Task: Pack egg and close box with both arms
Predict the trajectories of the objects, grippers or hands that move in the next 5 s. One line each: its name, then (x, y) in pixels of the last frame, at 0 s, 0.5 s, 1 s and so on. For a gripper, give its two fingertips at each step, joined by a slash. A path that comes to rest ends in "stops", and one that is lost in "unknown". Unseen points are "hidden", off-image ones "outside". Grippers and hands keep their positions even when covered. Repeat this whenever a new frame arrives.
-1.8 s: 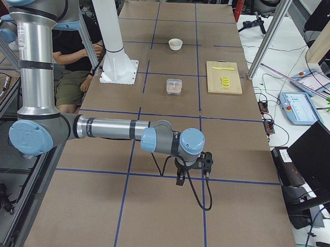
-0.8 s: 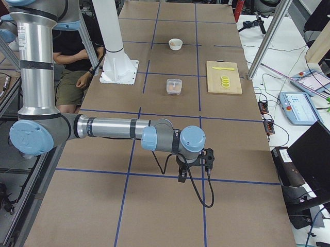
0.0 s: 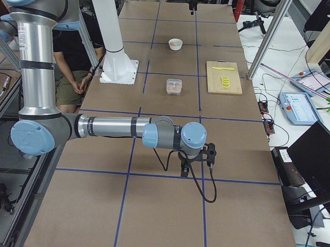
robot's left gripper: (195, 12)/(192, 16) (184, 21)/(183, 25) (177, 31)/(176, 35) (174, 40)/(172, 44) (176, 41)/(173, 44) (177, 40)/(174, 44) (176, 41)/(173, 45) (176, 42)/(173, 46) (176, 42)/(173, 46) (174, 43)/(171, 47) (173, 44)/(170, 48)

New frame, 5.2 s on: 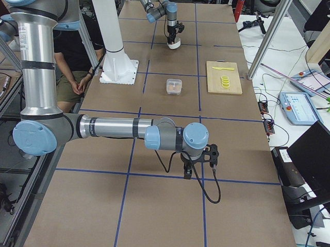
brown egg: (173, 43) (173, 42) (174, 40) (174, 38) (176, 50) (177, 61) (177, 72) (176, 80) (176, 81) stops
robot's left gripper: (173, 44)/(170, 48) (173, 44)/(170, 48) (174, 43)/(171, 46) (179, 36)/(177, 39) (186, 41)/(184, 43) (179, 64)/(178, 64) (176, 77)/(176, 77) (177, 79)/(177, 80) (179, 77)/(178, 78) (184, 69)/(184, 69) (186, 50)/(185, 53)
robot's right gripper: (188, 156)/(187, 174) (188, 156)/(187, 174) (188, 155)/(187, 174) (188, 155)/(187, 173) (190, 154)/(189, 172) (188, 155)/(187, 174) (188, 155)/(187, 174) (188, 154)/(187, 173) (188, 154)/(187, 172) (190, 149)/(189, 168) (191, 124)/(189, 140)

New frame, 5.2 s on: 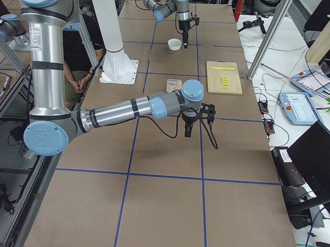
robot's left gripper: (190, 39)/(189, 43) (199, 18)/(198, 22) (201, 14)/(199, 19) (201, 13)/(199, 19) (200, 14)/(197, 20) (201, 5)/(198, 11) outside outside outside stops
robot's right gripper: (188, 115)/(186, 130) (175, 106)/(173, 113) (170, 98)/(170, 98) (174, 80)/(174, 80) (176, 70)/(176, 70) (188, 70)/(187, 79) (194, 100)/(197, 113) (187, 138)/(190, 154) (182, 148)/(183, 165) (180, 157)/(179, 175) (180, 162)/(179, 181)

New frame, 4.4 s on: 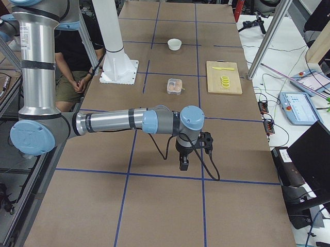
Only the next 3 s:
robot's right gripper: (180, 154)/(180, 172) (180, 162)/(178, 180) (183, 162)/(181, 181) stops

